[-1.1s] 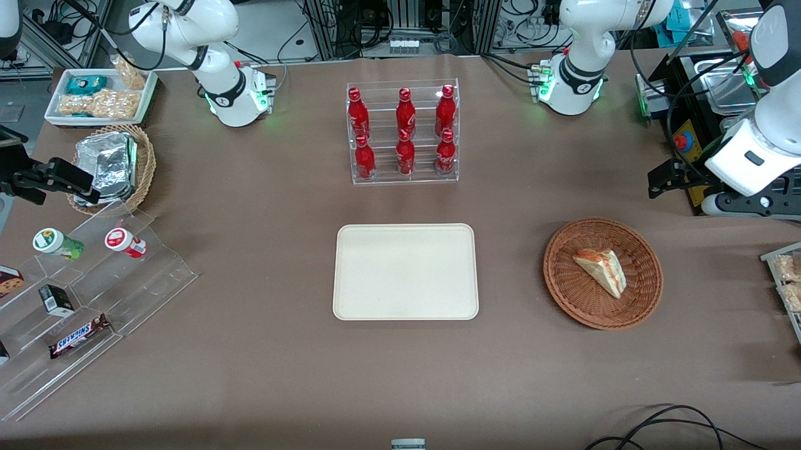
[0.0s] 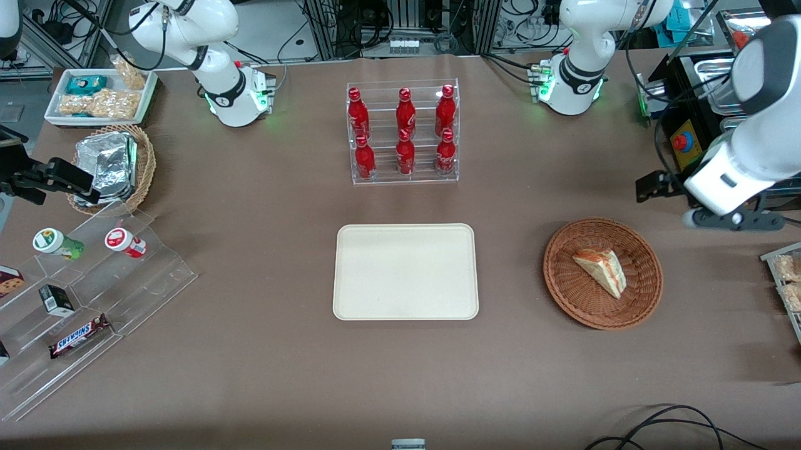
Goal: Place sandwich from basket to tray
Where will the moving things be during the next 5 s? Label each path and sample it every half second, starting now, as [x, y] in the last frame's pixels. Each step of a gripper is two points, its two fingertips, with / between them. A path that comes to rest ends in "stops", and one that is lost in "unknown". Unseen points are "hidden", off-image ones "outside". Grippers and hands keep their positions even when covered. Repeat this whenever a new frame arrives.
triangular sandwich: [602, 270] [602, 270] [602, 270] [600, 266] [597, 262] [567, 263] [487, 271] [408, 279] [401, 278] [400, 274] [400, 271]
gripper: [641, 198]/[688, 200] [610, 241]/[649, 241] [604, 263]/[630, 242] [595, 273]/[611, 250] [604, 262]/[607, 257] [568, 257]/[572, 254] [466, 263]/[471, 262] [406, 265]/[411, 264] [400, 267]/[405, 267] [400, 261]/[405, 261] [390, 257]/[410, 255]

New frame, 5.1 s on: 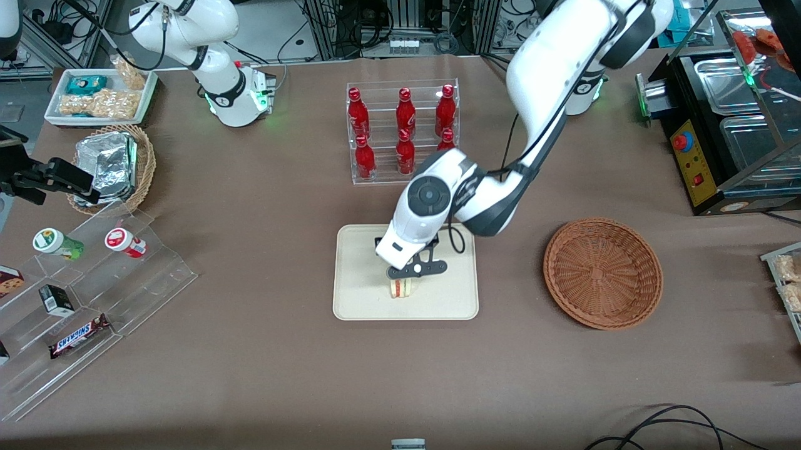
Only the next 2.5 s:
gripper: [388, 255]/[414, 251] [439, 241]/[480, 232] [530, 251]/[569, 236] [596, 215]/[639, 204] [632, 190]/[680, 193] [661, 194]/[712, 195]

